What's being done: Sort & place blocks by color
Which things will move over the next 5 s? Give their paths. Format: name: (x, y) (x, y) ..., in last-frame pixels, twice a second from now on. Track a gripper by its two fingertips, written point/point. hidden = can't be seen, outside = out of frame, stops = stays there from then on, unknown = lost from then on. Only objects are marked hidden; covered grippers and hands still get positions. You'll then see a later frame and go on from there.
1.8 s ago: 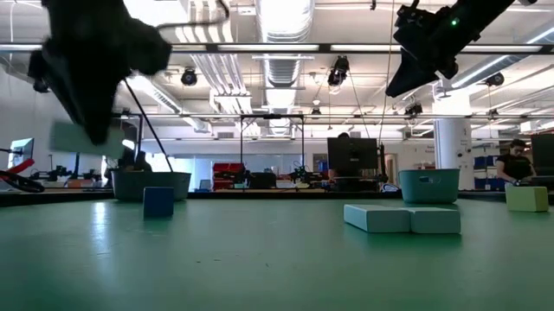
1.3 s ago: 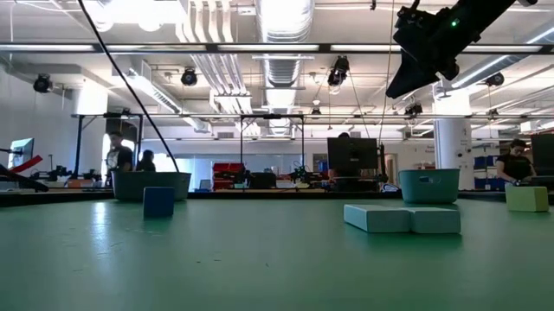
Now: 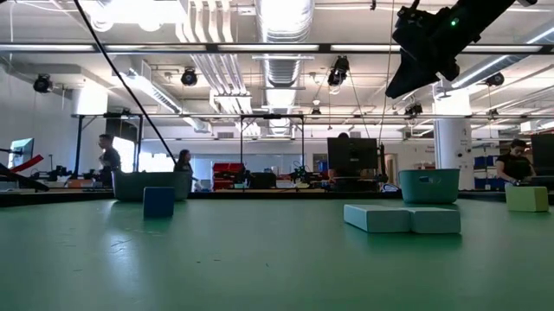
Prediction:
lime green block: (527, 199) (527, 199) (527, 199) (527, 199) (527, 199) (527, 199) (502, 185) (471, 168) (382, 75) (344, 32) (341, 21)
robot's left gripper: outside outside (120, 113)/(105, 109) (163, 108)/(154, 110) (171, 110)/(164, 113) (170, 112)/(164, 115) (174, 110)/(168, 113) (198, 97)/(194, 98) (273, 32)/(274, 27) outside outside
robot's right gripper: (391, 93)/(393, 93) (392, 92)/(394, 95) (472, 124)/(475, 127) (522, 135)/(527, 136) (512, 156)/(526, 154) (519, 184)/(532, 176) (525, 195)/(530, 189) (462, 160)/(467, 158) (353, 62)/(355, 71) (345, 5)/(340, 21) (340, 3)/(335, 20)

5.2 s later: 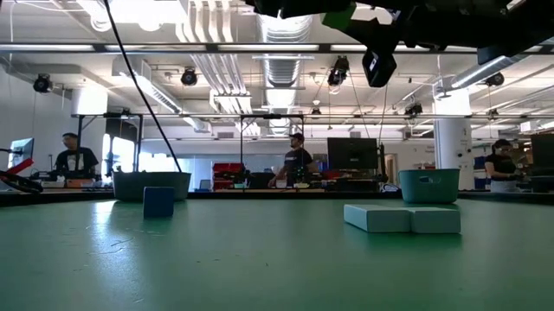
lime green block: (339, 16) (339, 21) (339, 25) (276, 97) (204, 136) (166, 148) (163, 168) hidden hidden hidden hidden
robot's left gripper: outside/(346, 4) (336, 7)/(342, 9) (335, 12)/(341, 13) (282, 83)/(284, 85) (210, 130)/(210, 133) (171, 145)/(167, 146) (167, 165)/(162, 166) (169, 175)/(164, 176) (167, 174)/(162, 176) (168, 174)/(160, 176) (182, 145)/(177, 147)
robot's right gripper: (340, 3)/(335, 20) (340, 5)/(335, 23) outside/(335, 29) (353, 25)/(350, 51) (356, 33)/(353, 57) (356, 39)/(353, 63) (356, 40)/(353, 64) (357, 45)/(354, 67) stops

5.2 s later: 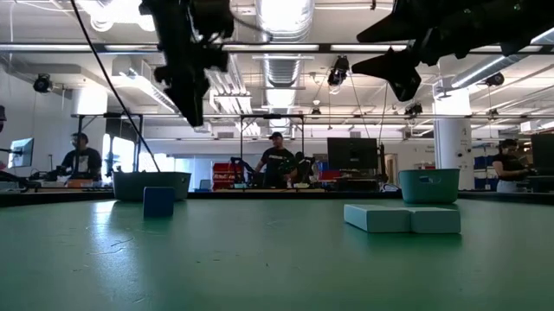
dark blue block: (158, 202) (158, 202) (158, 202) (157, 202) (157, 202) (203, 156) (280, 80) (312, 53) (338, 30) (338, 26) (351, 44)
robot's left gripper: (197, 126)/(193, 127) (198, 116)/(178, 115) (181, 164)/(148, 168) (165, 189)/(129, 195) (170, 199)/(134, 206) (159, 207)/(141, 212) (279, 97)/(277, 99) (330, 31)/(336, 24) (339, 38)/(346, 31) (340, 33)/(348, 25) (323, 55)/(339, 46)
robot's right gripper: (360, 42)/(356, 65) (365, 45)/(360, 69) (365, 46)/(360, 70) (366, 47)/(361, 70) (365, 47)/(361, 71) (366, 48)/(361, 71) (373, 29)/(361, 47) (353, 11)/(342, 27) outside/(330, 12) (336, 3)/(331, 11) (336, 19)/(332, 28)

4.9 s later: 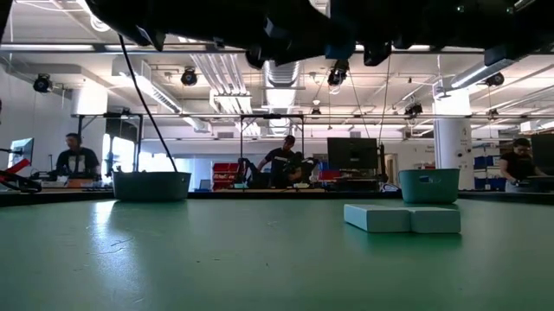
dark blue block: (342, 32) (387, 91) (413, 133) (421, 157) (427, 177) stops
robot's left gripper: (332, 46)/(347, 35) (302, 68)/(315, 66) (293, 40)/(303, 38) (289, 44)/(299, 43) (287, 46)/(297, 46) (287, 47)/(298, 45) (284, 55)/(296, 49) (288, 38)/(299, 26) (288, 31)/(299, 10) (309, 44)/(324, 17) (376, 42)/(409, 13)
robot's right gripper: (337, 11)/(332, 20) (373, 88)/(372, 90) (402, 128)/(403, 128) (416, 162)/(416, 162) (418, 170)/(418, 169) (413, 153)/(414, 153) (400, 110)/(401, 113) (383, 76)/(382, 79) (383, 55)/(379, 58) (412, 42)/(410, 43) outside

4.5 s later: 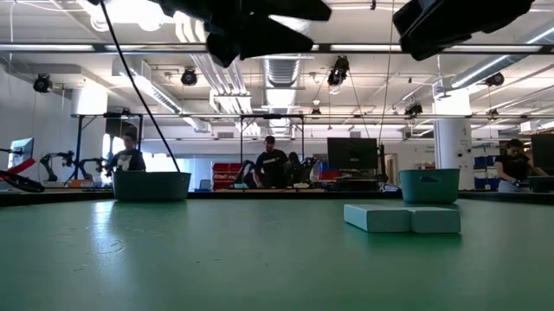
teal rectangular block: (377, 219) (377, 219) (377, 219) (377, 219) (377, 219) (377, 219) (362, 205) (280, 136) (14, 103) hidden hidden
robot's left gripper: (309, 44)/(324, 17) (376, 42)/(409, 13) (378, 132)/(436, 125) (355, 174)/(400, 194) (365, 187)/(411, 206) (356, 205)/(396, 225) (357, 205)/(387, 218) (293, 137)/(304, 133) (46, 111)/outside outside outside
robot's right gripper: (412, 42)/(410, 43) outside outside outside/(444, 1) (449, 4)/(447, 6) (452, 9)/(449, 11) (452, 10)/(449, 11) (452, 10)/(449, 12) (451, 16)/(448, 17) stops

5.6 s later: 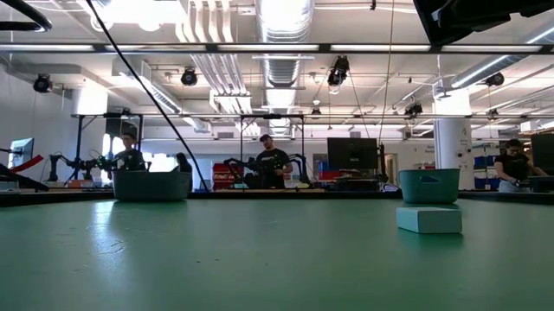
robot's left gripper: outside outside outside outside outside outside (148, 51)/(105, 23) (218, 35)/(201, 41) (266, 20)/(261, 28) (276, 9)/(276, 12) (276, 8)/(277, 9)
robot's right gripper: (451, 17)/(448, 18) (451, 17)/(448, 18) (451, 17)/(448, 18) (451, 17)/(448, 18) (451, 17)/(449, 18) (457, 29)/(454, 31) (451, 24)/(447, 26) (450, 34)/(426, 51) (454, 122)/(428, 129) (451, 203)/(430, 201) (440, 212)/(422, 208)

